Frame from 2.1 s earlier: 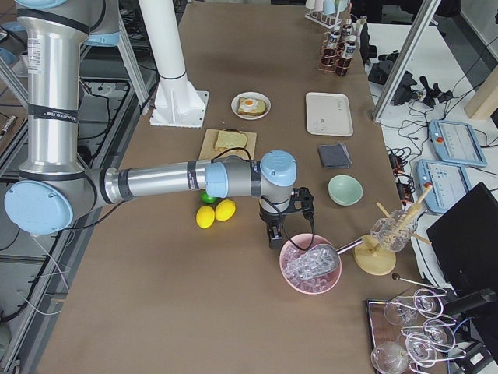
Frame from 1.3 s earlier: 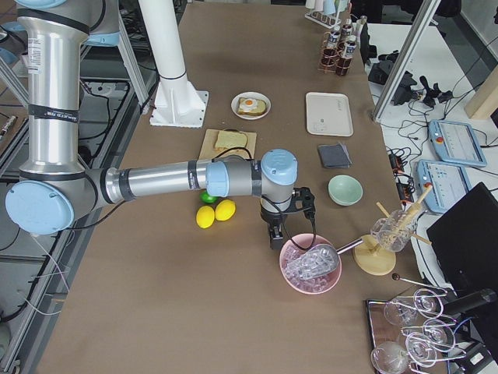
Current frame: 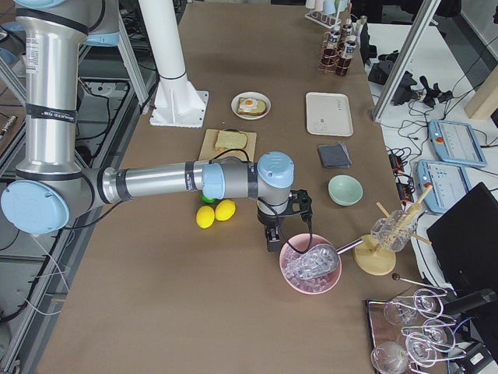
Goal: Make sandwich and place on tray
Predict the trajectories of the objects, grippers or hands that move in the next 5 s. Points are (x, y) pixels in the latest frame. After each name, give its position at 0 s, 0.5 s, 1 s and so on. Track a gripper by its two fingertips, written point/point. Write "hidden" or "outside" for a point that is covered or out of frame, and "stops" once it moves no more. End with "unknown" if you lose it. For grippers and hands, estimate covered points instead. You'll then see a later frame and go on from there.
robot's right gripper: (266, 222)/(271, 248) (263, 224)/(267, 250) (261, 224)/(265, 250) (260, 224)/(264, 250) (260, 224)/(265, 250) (257, 223)/(264, 248) (256, 215)/(266, 239) (256, 195)/(262, 218) (251, 166)/(253, 186) (249, 139)/(247, 157) (242, 136)/(240, 152)

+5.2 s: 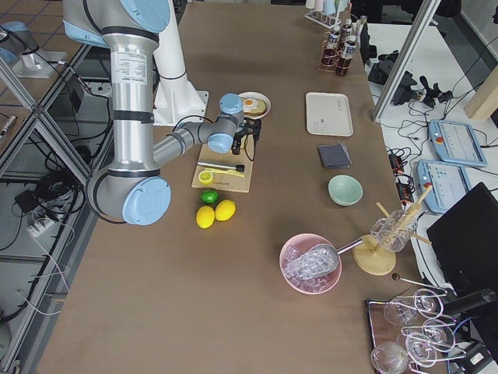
robot's right gripper: (240, 138)/(237, 153) (238, 140)/(235, 153) (236, 143)/(234, 154) (235, 146)/(234, 151) (235, 146)/(235, 148) (236, 137)/(236, 138) (241, 112)/(241, 113) (249, 103)/(249, 104) (253, 106)/(252, 107) stops

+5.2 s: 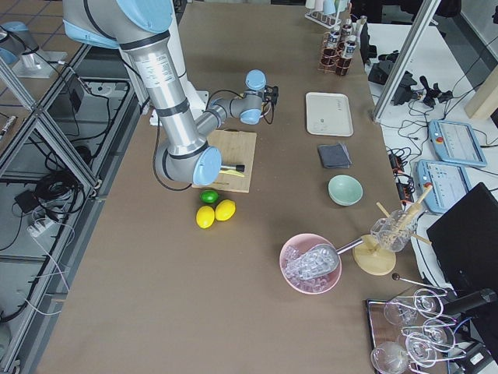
plain bread slice: hidden hidden hidden (252, 100) (252, 100) (252, 100) (252, 100) (254, 100) (257, 100) (262, 100) (282, 94)
round white plate: (251, 105) (251, 105) (251, 105) (251, 105) (251, 105) (251, 105) (251, 105) (252, 105) (254, 106) (258, 105) (278, 101)
bread topped with fried egg: hidden hidden hidden (251, 106) (251, 106) (251, 106) (251, 106) (253, 106) (256, 107) (260, 107) (281, 102)
robot's left gripper: outside outside (264, 4)/(262, 7) (264, 24)/(264, 27) (258, 55)/(258, 58) (258, 78)/(258, 82) (255, 90)/(254, 93) (254, 93)/(253, 96) (253, 94)/(253, 96) (257, 93)/(257, 93) (277, 88)/(277, 88)
robot's right gripper: (255, 105)/(255, 106) (256, 100)/(255, 109) (262, 96)/(259, 113) (273, 107)/(271, 125) (282, 126)/(281, 147) (283, 146)/(283, 168) (282, 150)/(282, 171) (281, 150)/(281, 171) (280, 151)/(281, 172) (281, 152)/(281, 173) (280, 158)/(279, 180)

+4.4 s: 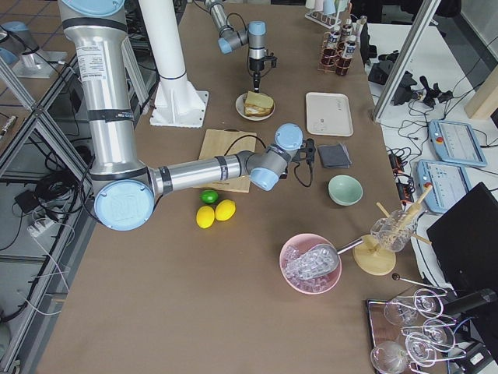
plain bread slice: (259, 100) (279, 95) (302, 94) (328, 99) (330, 101) stops
round white plate: (255, 106) (275, 101) (299, 101) (325, 105) (328, 108) stops
bread topped with fried egg: (258, 108) (278, 102) (302, 102) (327, 107) (330, 108) stops
robot's left gripper: (255, 94)/(255, 94) (274, 88)/(274, 88) (298, 87)/(298, 87) (316, 94)/(316, 94) (321, 97)/(321, 97) (321, 95)/(323, 97) (312, 73)/(315, 80) (308, 45)/(307, 54) (305, 12)/(301, 19) outside/(283, 2) outside
robot's right gripper: (281, 151)/(281, 173) (280, 158)/(279, 179) (274, 173)/(275, 196) (267, 178)/(267, 201) (266, 178)/(266, 201) (267, 177)/(267, 199) (274, 177)/(276, 200) (286, 196)/(290, 219) (286, 216)/(290, 241) (278, 234)/(283, 260) (270, 244)/(275, 271)

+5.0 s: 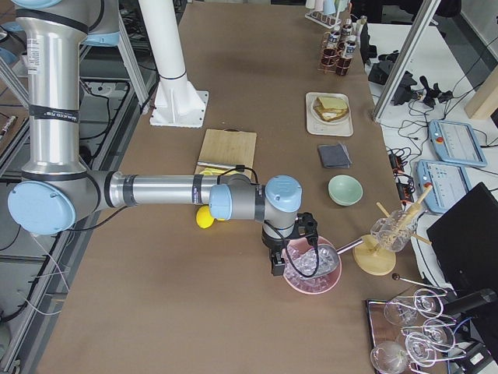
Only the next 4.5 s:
robot's right gripper: (270, 244)/(275, 271) (270, 242)/(274, 269) (270, 239)/(275, 266) (270, 238)/(275, 265) (272, 236)/(278, 263) (273, 235)/(279, 261) (274, 233)/(280, 260) (275, 233)/(280, 259) (272, 232)/(278, 258) (265, 235)/(270, 262)

